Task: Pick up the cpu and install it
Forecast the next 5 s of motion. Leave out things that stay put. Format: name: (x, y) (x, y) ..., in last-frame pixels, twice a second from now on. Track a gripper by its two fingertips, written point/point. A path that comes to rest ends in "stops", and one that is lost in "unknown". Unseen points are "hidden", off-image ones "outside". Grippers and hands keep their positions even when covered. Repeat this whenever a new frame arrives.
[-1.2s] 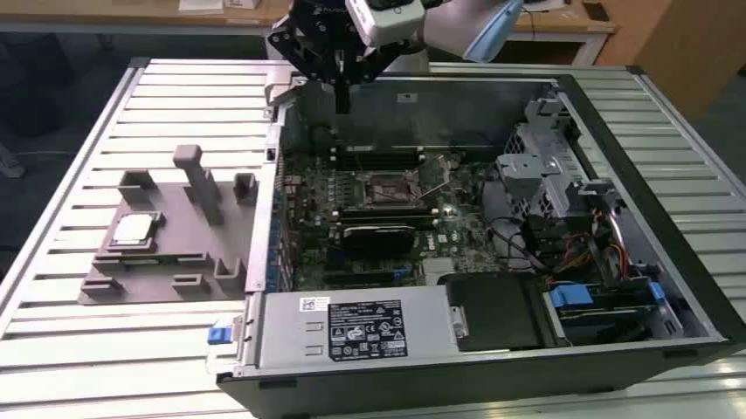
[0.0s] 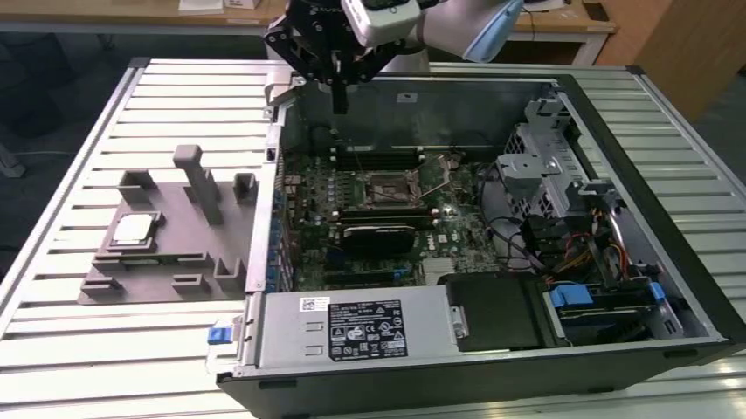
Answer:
gripper: (342, 120)/(342, 120) (340, 120)/(339, 120) (336, 120)/(336, 120) (333, 120)/(333, 120) (330, 120)/(329, 120) (327, 120)/(326, 120) (324, 120)/(323, 120) (321, 120)/(321, 120) (318, 120)/(318, 120) (315, 120)/(314, 120) (311, 120)/(311, 120)

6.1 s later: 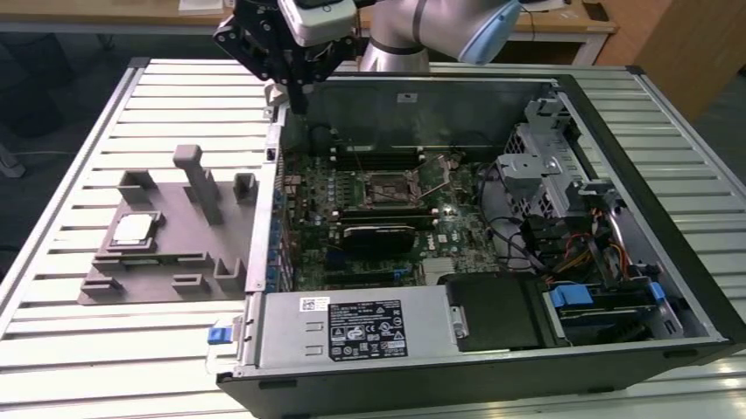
gripper: (304, 120)/(303, 120) (300, 120)/(299, 120) (296, 120)/(295, 120) (291, 120)/(291, 120) (287, 120)/(286, 120) (282, 120)/(281, 120) (277, 120)/(276, 120) (272, 120)/(272, 120) (267, 121)/(267, 121) (260, 123)/(260, 123) (252, 125)/(252, 125)

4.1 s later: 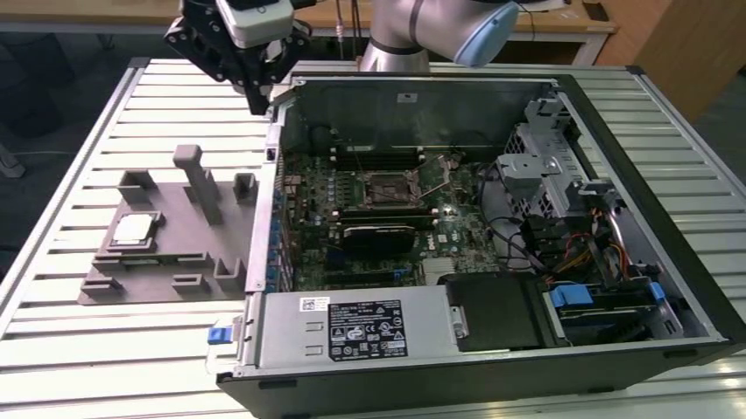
gripper: (266, 121)/(265, 121) (259, 123)/(258, 123) (251, 125)/(250, 125) (244, 128)/(243, 128) (237, 130)/(236, 130) (229, 132)/(229, 132) (221, 136)/(221, 136) (213, 139)/(213, 139) (205, 142)/(204, 142) (198, 144)/(197, 144) (191, 146)/(191, 146)

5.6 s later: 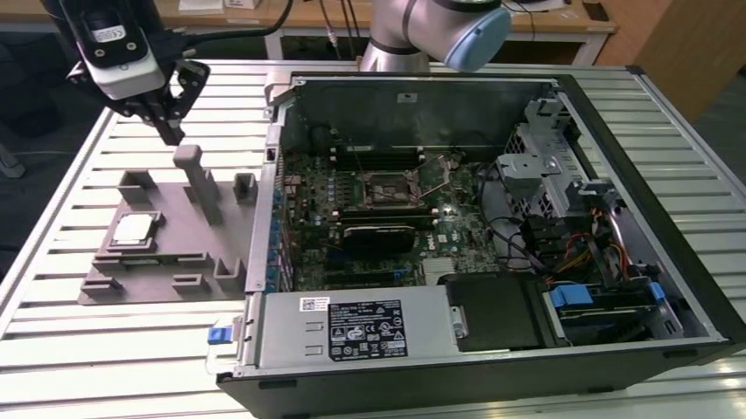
gripper: (183, 149)/(183, 149) (177, 151)/(176, 151) (169, 153)/(169, 153) (162, 157)/(162, 157) (155, 162)/(154, 162) (150, 167)/(149, 167) (146, 171)/(146, 171) (145, 175)/(144, 175) stops

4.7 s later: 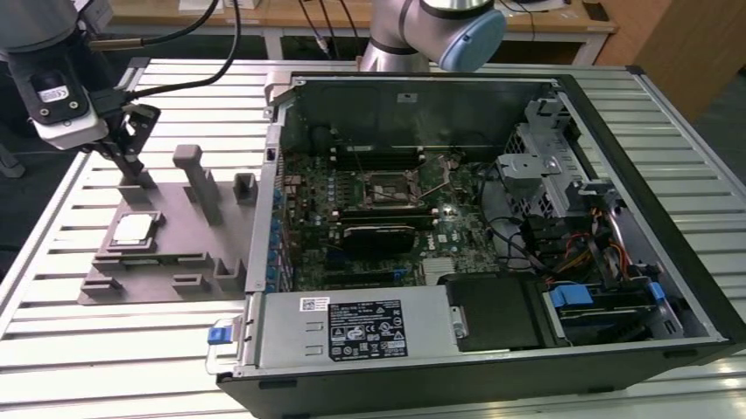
gripper: (144, 177)/(143, 177) (142, 179)/(142, 179) (141, 182)/(141, 182) (140, 185)/(140, 185) (137, 189)/(137, 189) (135, 191)/(134, 191) (132, 194)/(132, 194) (130, 198)/(130, 198) (130, 202)/(129, 202) (132, 206)/(132, 206) (134, 212)/(134, 212)

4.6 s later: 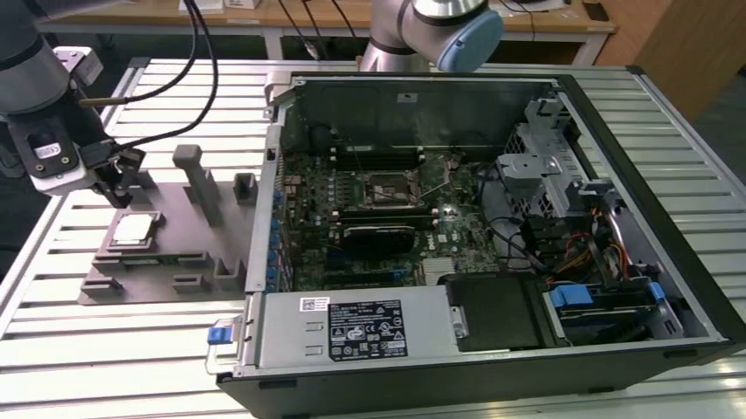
gripper: (133, 207)/(132, 207) (135, 213)/(134, 213) (137, 219)/(136, 219) (138, 223)/(138, 223) (139, 225)/(139, 225) (139, 227)/(139, 227) (139, 227)/(139, 227) (145, 227)/(133, 227) (151, 227)/(126, 226) (156, 226)/(119, 225) (159, 227)/(117, 226)

